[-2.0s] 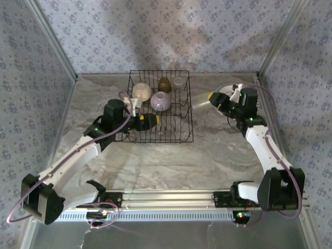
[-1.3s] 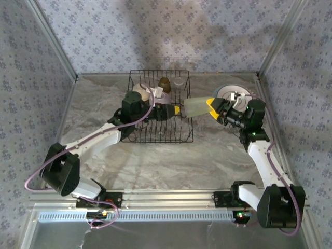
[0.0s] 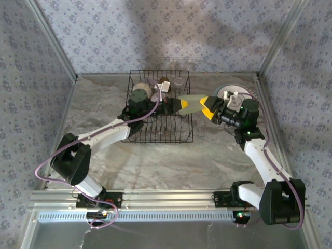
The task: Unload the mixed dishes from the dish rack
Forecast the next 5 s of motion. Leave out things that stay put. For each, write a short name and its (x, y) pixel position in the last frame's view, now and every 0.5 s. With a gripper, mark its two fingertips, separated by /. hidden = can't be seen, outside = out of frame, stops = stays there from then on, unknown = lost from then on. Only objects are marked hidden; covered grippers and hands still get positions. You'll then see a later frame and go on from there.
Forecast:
green translucent cup: (192, 104) (183, 104) (152, 104) (120, 103) (98, 103) (98, 103) (98, 104) (98, 104) (98, 104) (98, 104) hidden
robot's left gripper: (187, 104)/(187, 104) (179, 105)/(179, 105) (129, 83)/(129, 83) (100, 90)/(100, 90) (102, 101)/(102, 101) (104, 101)/(104, 101) (103, 103)/(106, 103) (101, 102)/(111, 100) (91, 87)/(109, 83) (121, 112)/(134, 111) (125, 116)/(132, 116)
robot's right gripper: (201, 101)/(202, 109) (201, 105)/(209, 111) (187, 119)/(202, 120) (180, 130)/(197, 126) (178, 134)/(195, 128) (177, 135)/(195, 129) (176, 136)/(194, 130) (174, 134)/(191, 127) (180, 128)/(198, 124) (189, 117)/(203, 117) (189, 114)/(198, 114)

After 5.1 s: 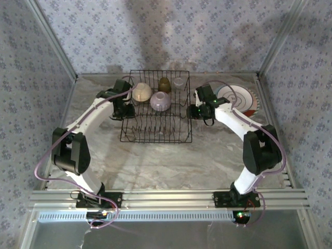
black wire dish rack: (158, 107) (157, 107) (157, 107) (162, 111) (166, 116) (169, 120) (171, 125) stops
cream bowl: (142, 92) (142, 92) (142, 91) (144, 95) (147, 99) (149, 103) (151, 107) stops
purple bowl: (160, 101) (160, 101) (160, 101) (163, 104) (167, 108) (169, 112) (172, 117) stops
amber cup: (164, 85) (164, 85) (164, 85) (167, 88) (171, 92) (173, 96) (176, 100) stops
clear glass: (178, 84) (178, 84) (178, 84) (182, 86) (185, 90) (188, 94) (191, 98) hidden (191, 98) stops
robot's left gripper: (125, 116)/(131, 115) (120, 115)/(127, 113) (120, 117)/(125, 116) (128, 118)/(128, 118) (134, 129)/(135, 129) (134, 136)/(138, 135) (123, 127)/(140, 125) stops
robot's right gripper: (189, 114)/(197, 115) (187, 114)/(194, 114) (187, 114)/(192, 114) (191, 112)/(191, 112) (199, 123)/(199, 123) (203, 129)/(207, 130) (194, 104)/(208, 104) (186, 100)/(198, 98) (185, 99)/(197, 97) (183, 95)/(195, 93) (179, 95)/(192, 93)

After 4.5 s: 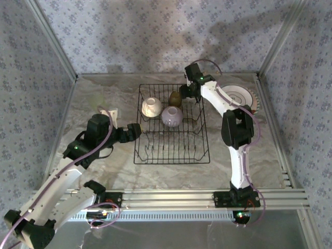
clear glass: (190, 98) (189, 98) (188, 98) (189, 98) (189, 98) (189, 98) (190, 95) (191, 95) (188, 101) (185, 102) (183, 102)
robot's left gripper: (123, 129)/(139, 127) (123, 129)/(139, 127) (123, 130)/(139, 128) (123, 129)/(139, 127) (126, 128)/(141, 126) (129, 126)/(143, 125) (133, 125)/(146, 123) (150, 122)/(159, 123) (167, 112)/(171, 115) (174, 108)/(178, 111) (177, 107)/(179, 108)
robot's right gripper: (183, 95)/(195, 93) (180, 95)/(192, 93) (181, 97)/(193, 93) (184, 96)/(197, 93) (182, 98)/(193, 95) (183, 98)/(192, 96) (186, 91)/(196, 89) (197, 89)/(206, 91) (190, 98)/(194, 102) (188, 97)/(191, 101) (186, 98)/(187, 103)

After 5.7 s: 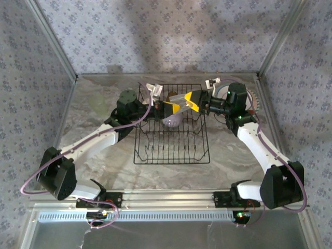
clear glass: (181, 103) (174, 101) (153, 89) hidden (119, 106) (120, 108) stops
robot's left gripper: (179, 107)/(179, 107) (177, 109)/(177, 109) (156, 92)/(156, 92) (124, 95)/(124, 95) (119, 108)/(119, 108) (122, 114)/(122, 114) (122, 116)/(122, 116) (122, 117)/(122, 117) (121, 113)/(125, 113) (114, 104)/(128, 104) (112, 98)/(131, 97)
robot's right gripper: (185, 97)/(186, 102) (185, 100)/(192, 107) (185, 112)/(201, 113) (185, 118)/(204, 115) (179, 124)/(198, 118) (173, 136)/(189, 125) (171, 139)/(186, 127) stops

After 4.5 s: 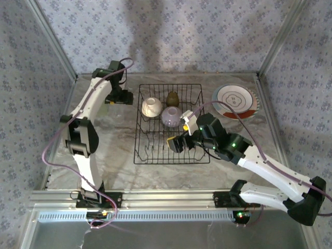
amber cup: (173, 99) (173, 99) (173, 99) (173, 99) (173, 99) (173, 99) (173, 99) (172, 99) (172, 100) (173, 97) (183, 95)
robot's left gripper: (114, 104)/(128, 104) (112, 98)/(131, 97) (111, 106)/(129, 105) (109, 113)/(127, 113) (109, 113)/(126, 113) (109, 113)/(127, 113) (110, 112)/(128, 113) (111, 113)/(128, 113) (112, 113)/(129, 113) (121, 114)/(136, 116) (133, 116)/(145, 118)
robot's right gripper: (169, 140)/(183, 129) (170, 139)/(186, 128) (170, 134)/(186, 125) (171, 113)/(189, 109) (168, 103)/(185, 100) (167, 101)/(182, 98) (167, 101)/(180, 99) (168, 99)/(178, 97) (168, 99)/(177, 97) (170, 96)/(178, 94) (179, 91)/(188, 90)

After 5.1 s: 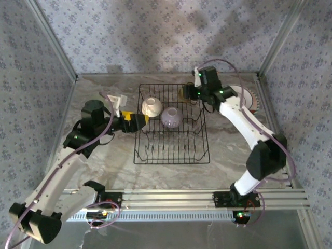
amber cup: (186, 94) (200, 101) (204, 105) (202, 106) (202, 105) (196, 110) (193, 108) (193, 108) (193, 109) stops
robot's left gripper: (136, 115)/(147, 117) (158, 118)/(168, 121) (175, 116)/(181, 118) (183, 114)/(185, 114) (185, 109)/(186, 109) (193, 107)/(193, 108) (193, 108)/(193, 108) (193, 107)/(193, 107) (195, 109)/(195, 109) stops
robot's right gripper: (185, 91)/(193, 91) (205, 100)/(211, 103) (208, 103)/(212, 107) (206, 103)/(209, 107) (205, 102)/(208, 107) (200, 108)/(202, 112) (198, 106)/(201, 110) (198, 105)/(200, 109) (196, 107)/(200, 112) (194, 107)/(201, 114) (195, 111)/(203, 117)

